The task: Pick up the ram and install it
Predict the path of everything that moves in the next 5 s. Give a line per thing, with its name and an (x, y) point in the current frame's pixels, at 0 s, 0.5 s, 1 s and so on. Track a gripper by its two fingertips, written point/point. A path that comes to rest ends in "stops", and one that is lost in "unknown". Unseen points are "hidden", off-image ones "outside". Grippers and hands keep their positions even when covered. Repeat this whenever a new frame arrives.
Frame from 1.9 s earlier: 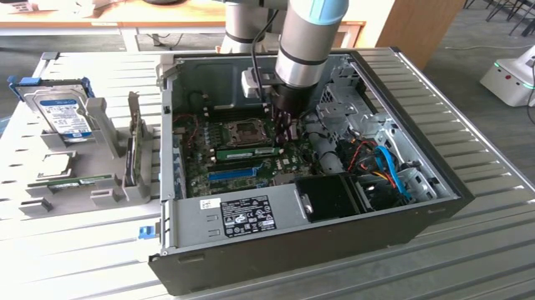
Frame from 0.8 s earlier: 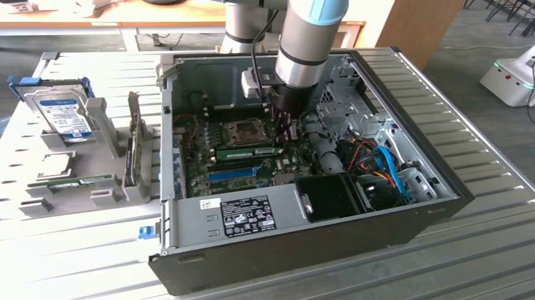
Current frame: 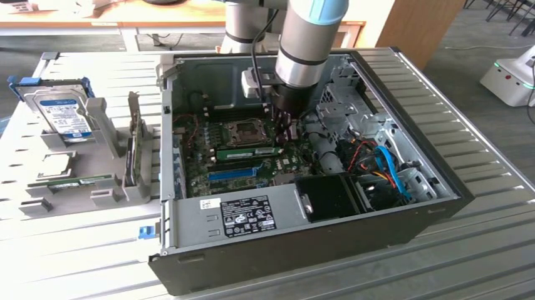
robot gripper: (281, 147)/(280, 144) (281, 145)/(280, 142) (281, 143)/(280, 140) (282, 141)/(281, 138) (282, 139)/(281, 137) (282, 138)/(281, 136) (282, 137)/(281, 134) (282, 137)/(281, 134) (281, 137)/(280, 134) (279, 137)/(278, 134) (275, 137)/(274, 135)

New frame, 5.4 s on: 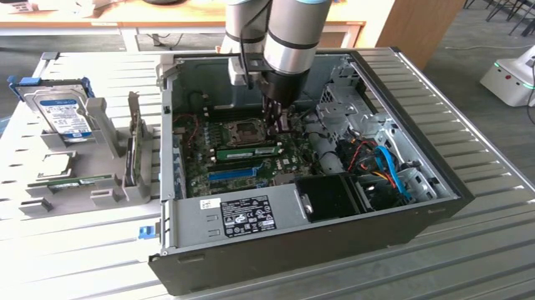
robot gripper: (270, 137)/(269, 135) (264, 138)/(263, 136) (259, 139)/(258, 136) (254, 139)/(253, 137) (249, 140)/(249, 137) (246, 140)/(245, 138) (244, 141)/(243, 138) (242, 141)/(241, 139) stops

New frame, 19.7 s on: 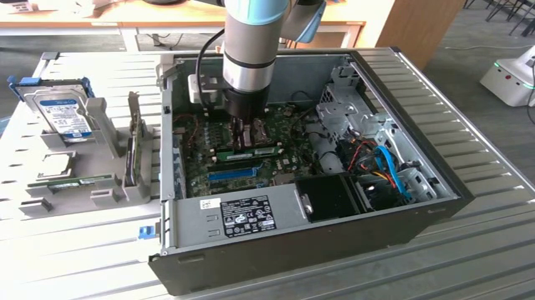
robot gripper: (240, 153)/(239, 151) (240, 153)/(239, 151) (240, 153)/(239, 151) (240, 153)/(239, 151) (240, 153)/(239, 151) (240, 153)/(239, 151) (240, 153)/(239, 151) (240, 152)/(239, 150) (240, 149)/(239, 146) (240, 145)/(239, 143) (240, 141)/(239, 139)

